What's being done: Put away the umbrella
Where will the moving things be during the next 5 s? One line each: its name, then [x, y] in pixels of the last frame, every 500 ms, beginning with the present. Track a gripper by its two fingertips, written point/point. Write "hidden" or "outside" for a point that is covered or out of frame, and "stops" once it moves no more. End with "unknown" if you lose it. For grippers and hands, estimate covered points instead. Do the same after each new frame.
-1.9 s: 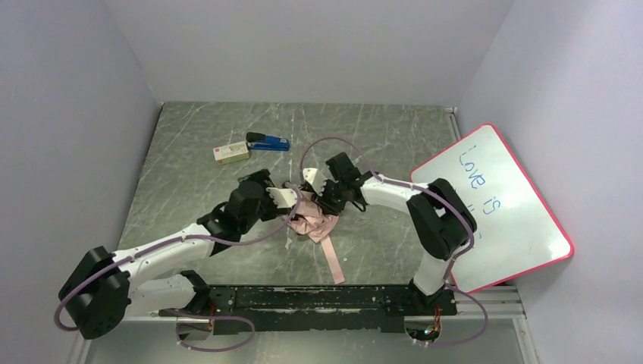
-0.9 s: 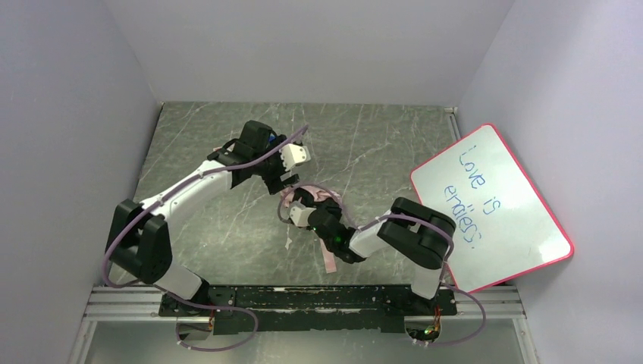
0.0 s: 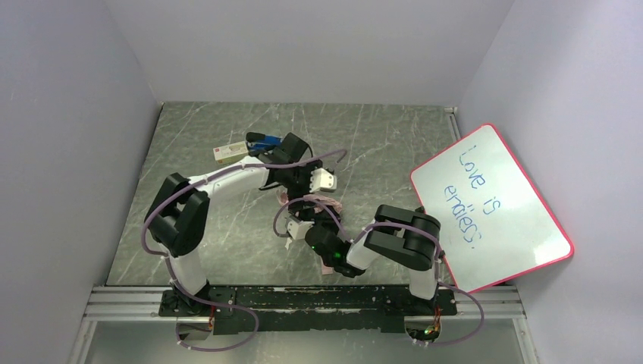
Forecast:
robot's left gripper: [313, 185]/[311, 211] [312, 196]/[309, 219] [307, 197]/[304, 218] [307, 203]/[305, 217] [307, 203]/[306, 217] [306, 200]/[308, 214] [304, 197]/[308, 210] [300, 191]/[304, 204] stops
robot's right gripper: [325, 213]/[328, 207] [325, 213]/[327, 208] [325, 213]/[327, 207] [325, 214]/[327, 208] [326, 221]/[334, 204] [331, 219]/[351, 206] [343, 232]/[359, 235] [352, 239]/[364, 248] [349, 238]/[357, 246] [343, 238]/[349, 244] [338, 233]/[347, 240]

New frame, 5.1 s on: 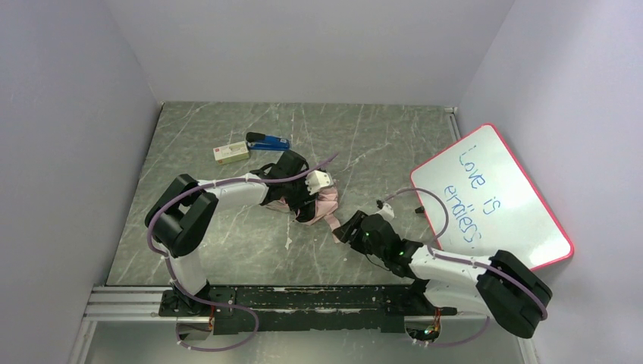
robot's right gripper: [335, 230]/[347, 237] [331, 222]/[345, 225] [344, 229]/[357, 235] [326, 225]/[338, 232] [319, 214]/[330, 222] [321, 209]/[332, 213] [318, 219]/[327, 223] [319, 225]/[323, 227] [325, 234]/[325, 234] [330, 246]/[331, 246] [332, 254]/[333, 254]

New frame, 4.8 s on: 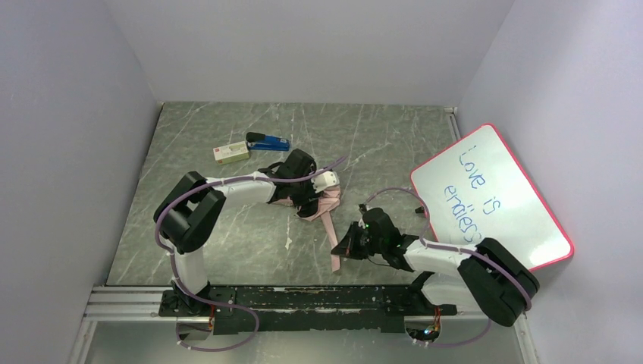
robot's left gripper: [303, 186]/[307, 199] [303, 187]/[307, 199] [304, 187]/[307, 200] [304, 188]/[308, 200] [304, 188]/[307, 200] [303, 190]/[306, 201] [303, 194]/[304, 204] [305, 199]/[305, 207] stops
robot's right gripper: [332, 252]/[333, 252] [326, 257]/[326, 257] [323, 259]/[323, 259] [321, 263]/[323, 264] [329, 263]/[335, 266] [357, 229]/[367, 233] [368, 172]/[385, 174] [344, 167]/[355, 154] [330, 194]/[331, 178] [325, 206]/[323, 190] [324, 206]/[322, 196]

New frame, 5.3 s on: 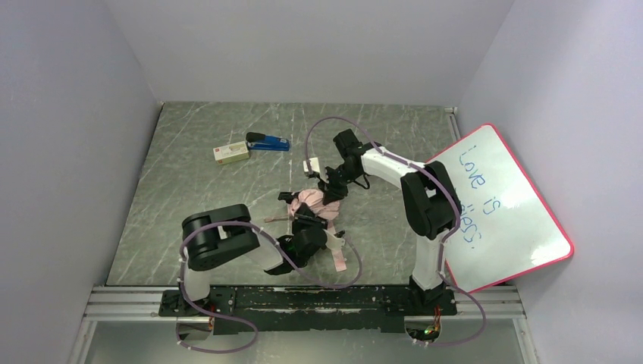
robot's left gripper: [307, 204]/[306, 211] [291, 186]/[298, 210] [253, 172]/[269, 195] [281, 157]/[292, 182] [290, 184]/[296, 206] [305, 196]/[308, 217] [303, 210]/[304, 226] [303, 212]/[305, 223] [304, 213]/[306, 224] [304, 211]/[307, 222] [307, 205]/[310, 218]
robot's right gripper: [323, 202]/[323, 199] [323, 202]/[323, 199] [324, 204]/[324, 200] [325, 209]/[325, 205] [326, 215]/[327, 211] [327, 216]/[327, 213] [327, 217]/[327, 213] [327, 217]/[327, 213] [331, 225]/[333, 215] [338, 209]/[348, 198] [368, 181]/[385, 177]

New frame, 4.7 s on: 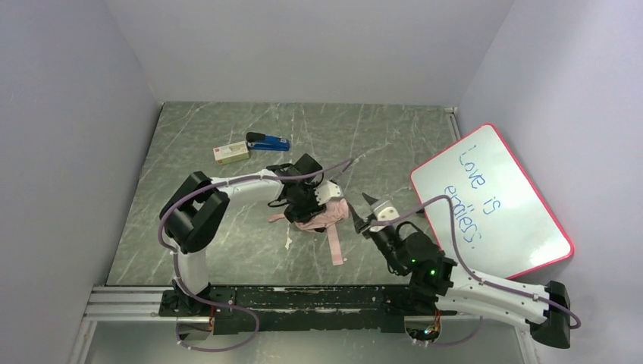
robot's left gripper: [305, 209]/[308, 221] [309, 201]/[312, 214] [311, 200]/[312, 213] [312, 203]/[312, 214] [313, 205]/[312, 215] [313, 206]/[312, 215] [313, 206]/[312, 215] [307, 208]/[307, 222] [287, 191]/[292, 205] [248, 172]/[258, 183] [288, 164]/[294, 181]
robot's right gripper: [349, 201]/[362, 193] [383, 163]/[400, 163] [371, 168]/[386, 166] [344, 188]/[356, 181] [334, 206]/[340, 193] [333, 215]/[337, 202] [334, 212]/[336, 206] [330, 214]/[332, 207] [330, 213]/[333, 207] [331, 217]/[333, 210] [331, 221]/[333, 214]

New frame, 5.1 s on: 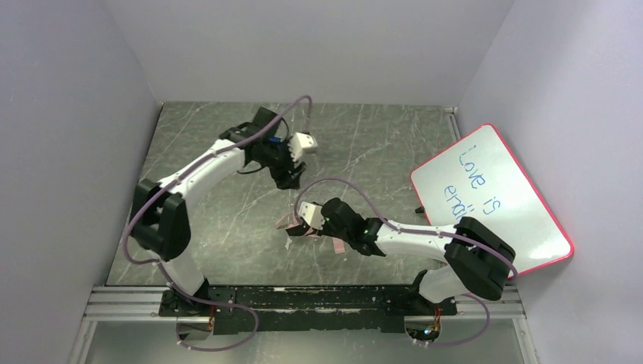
robot's left gripper: [296, 172]/[301, 189] [311, 201]/[313, 218] [307, 213]/[308, 227] [308, 217]/[308, 226] stops
robot's right gripper: [331, 221]/[333, 215] [331, 222]/[333, 216] [331, 222]/[333, 216] [331, 222]/[333, 217] [332, 224]/[335, 217] [335, 225]/[344, 211] [347, 217]/[360, 215] [348, 246]/[358, 251] [342, 246]/[350, 253] [338, 238]/[344, 247] [340, 233]/[346, 241]

